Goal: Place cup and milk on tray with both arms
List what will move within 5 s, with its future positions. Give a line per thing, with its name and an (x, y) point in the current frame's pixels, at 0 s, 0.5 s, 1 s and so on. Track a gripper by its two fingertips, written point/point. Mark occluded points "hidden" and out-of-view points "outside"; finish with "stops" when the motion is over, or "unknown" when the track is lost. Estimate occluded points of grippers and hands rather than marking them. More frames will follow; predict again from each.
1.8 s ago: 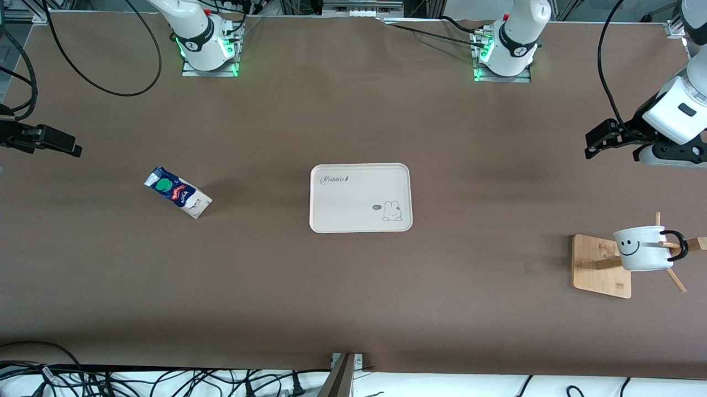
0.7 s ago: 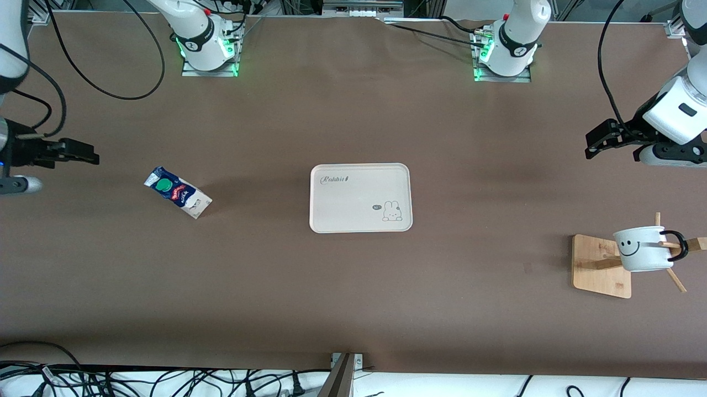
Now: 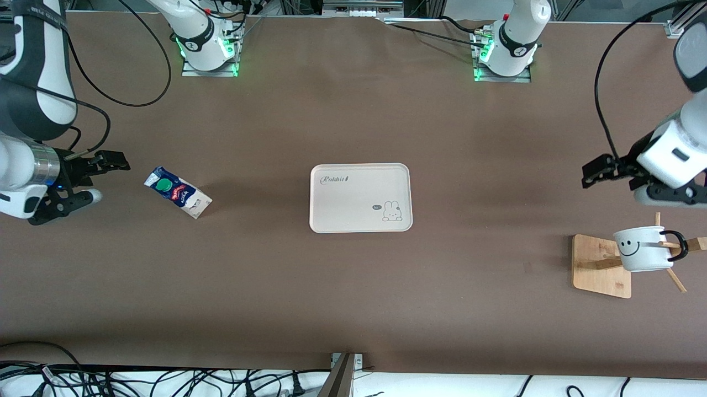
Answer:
white smiley mug: (646, 248) (646, 248) (646, 248) (646, 248) (646, 248) (648, 250) (650, 252) (649, 250) (644, 249) (631, 245) (613, 226)
robot's left gripper: (584, 184)/(628, 186) (593, 205)/(633, 200) (613, 206)/(647, 196) (617, 224)/(641, 212) (621, 242)/(639, 227) (623, 246)/(640, 233) (629, 244)/(637, 239) (631, 244)/(633, 243) (624, 243)/(626, 242) (616, 240)/(619, 240) (587, 211)/(590, 211)
robot's right gripper: (92, 181)/(126, 166) (105, 191)/(133, 169) (129, 194)/(154, 172) (141, 196)/(165, 173) (146, 201)/(168, 178) (148, 200)/(169, 175) (149, 192)/(168, 166) (152, 194)/(170, 169) (158, 197)/(176, 173) (163, 193)/(175, 177) (165, 191)/(174, 179)

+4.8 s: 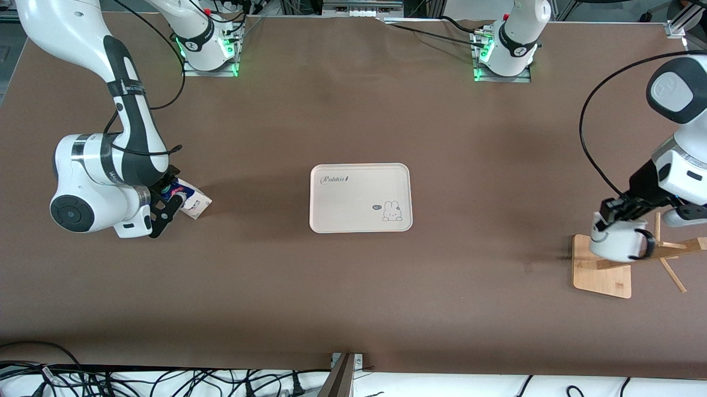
blue and white milk carton: (179, 193) (179, 194) (180, 195) (179, 193) (199, 190) (245, 185) (288, 179) (317, 173) (331, 173) (330, 183) (329, 188)
white smiley mug: (620, 238) (603, 206) (586, 175) (567, 155) (556, 144) (558, 142) (559, 140) (558, 139) (557, 139) stops
robot's left gripper: (598, 227)/(601, 226) (581, 188)/(584, 188) (573, 161)/(576, 161) (554, 136)/(557, 137) (549, 131)/(552, 132) (550, 133)/(553, 133) (550, 128)/(553, 129) stops
robot's right gripper: (165, 191)/(174, 179) (165, 191)/(172, 181) (165, 190)/(171, 182) (157, 188)/(163, 179) (160, 179)/(168, 172) (219, 171)/(230, 167) (285, 167)/(296, 166) (319, 163)/(329, 162) (326, 163)/(335, 163) (326, 175)/(335, 176) (323, 180)/(340, 180)

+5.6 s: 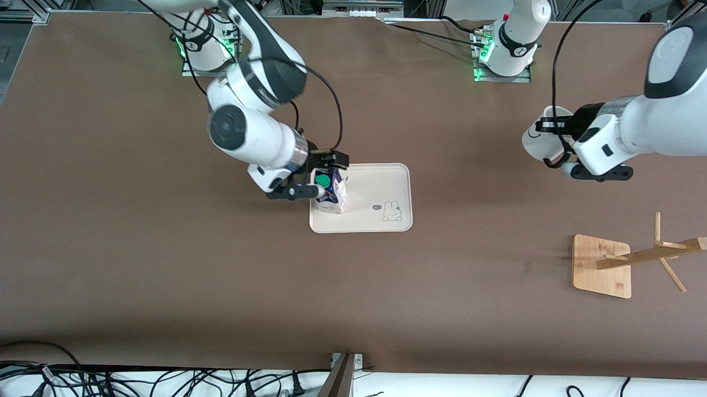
white smiley mug: (548, 136) (517, 132) (464, 146) (414, 170) (396, 175) stops
robot's left gripper: (538, 126)/(541, 126) (509, 120)/(513, 121) (450, 146)/(453, 146) (395, 175)/(398, 174) (384, 172)/(386, 171) (378, 171)/(390, 170) (371, 178)/(400, 175) (416, 185)/(452, 182) (512, 171)/(556, 174) (581, 154)/(628, 156) (580, 151)/(625, 151)
robot's right gripper: (312, 169)/(344, 167) (239, 149)/(277, 146) (149, 173)/(192, 167) (109, 170)/(155, 168) (53, 164)/(100, 163) (62, 166)/(109, 164) (69, 166)/(114, 165) (71, 167)/(115, 168) (64, 167)/(108, 168) (53, 166)/(97, 169) (56, 167)/(99, 170)

